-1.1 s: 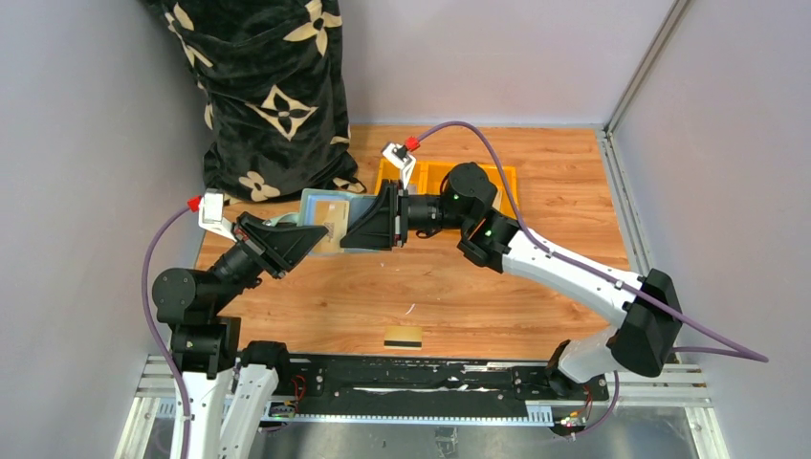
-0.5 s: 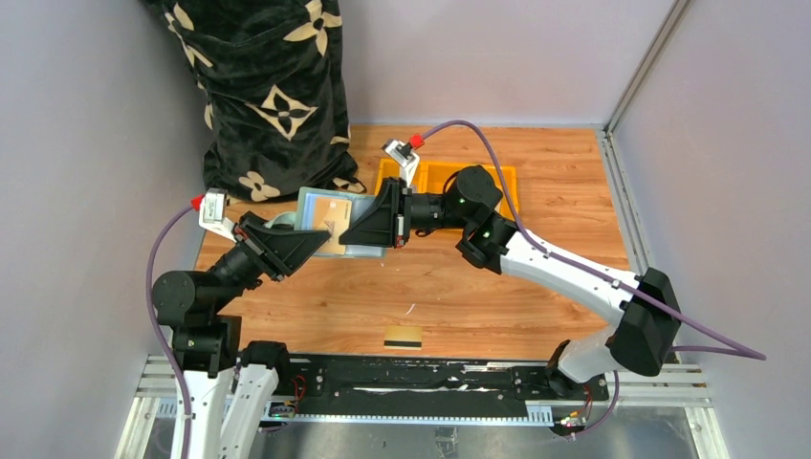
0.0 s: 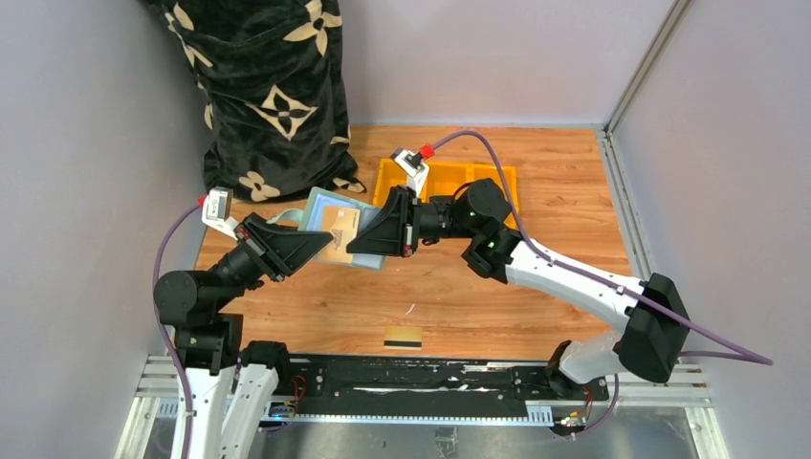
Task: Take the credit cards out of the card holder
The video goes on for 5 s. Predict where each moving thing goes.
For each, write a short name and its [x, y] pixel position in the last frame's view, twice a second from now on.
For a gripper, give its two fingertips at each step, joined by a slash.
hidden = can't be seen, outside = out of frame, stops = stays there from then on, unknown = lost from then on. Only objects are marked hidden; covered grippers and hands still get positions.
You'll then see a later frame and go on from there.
pale green card holder: [343, 228] [343, 227] [343, 227] [340, 222] [347, 224] [351, 227] [353, 232] [359, 244] [362, 255] [348, 258] [340, 252]
gold credit card: [337, 235] [336, 233] [340, 234] [365, 226] [447, 181] [492, 190] [489, 203] [490, 203] hidden [490, 203] [490, 203]
robot's left gripper: [329, 232]/[329, 232] [328, 231]/[328, 232] [328, 232]/[328, 232] [323, 227]/[323, 227] [324, 228]/[325, 229] [329, 230]/[329, 231] [331, 235]/[332, 236] [338, 244]/[338, 246] [340, 253]/[340, 255] stops
robot's right gripper: [347, 246]/[347, 246] [347, 245]/[346, 243] [349, 243]/[349, 243] [369, 238]/[369, 238] [449, 184]/[449, 184] [497, 190]/[497, 190] [487, 202]/[490, 202] [452, 160]/[474, 161] [368, 253]/[374, 236] [348, 280]/[350, 262] [348, 265]/[348, 264]

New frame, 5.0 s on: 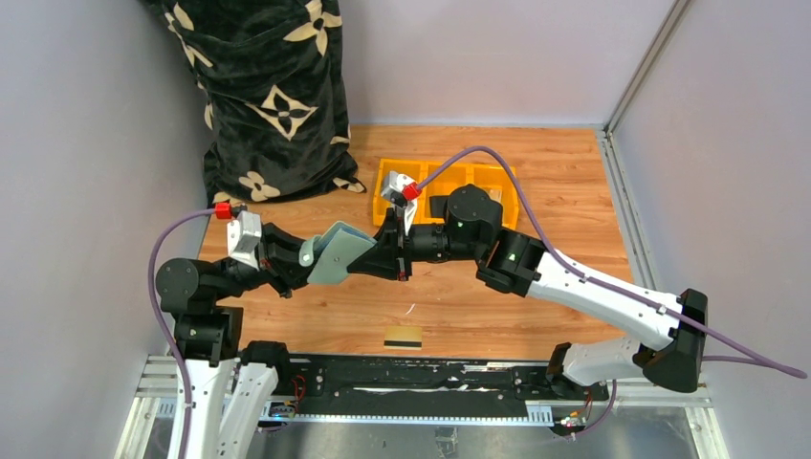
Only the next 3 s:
pale green card holder: [340, 252] [368, 222] [400, 269] [411, 268] stops
robot's left gripper: [341, 254]/[342, 258] [309, 217]/[336, 251] [286, 232]/[319, 249] [286, 230]/[320, 246] [282, 225]/[316, 232] [281, 230]/[314, 231] [271, 217]/[306, 215]
robot's right gripper: [347, 266]/[348, 264] [377, 237]/[377, 237] [407, 280]/[407, 280] [418, 273]/[441, 264] [492, 217]/[527, 220] [566, 229]/[599, 247] [555, 238]/[588, 247]

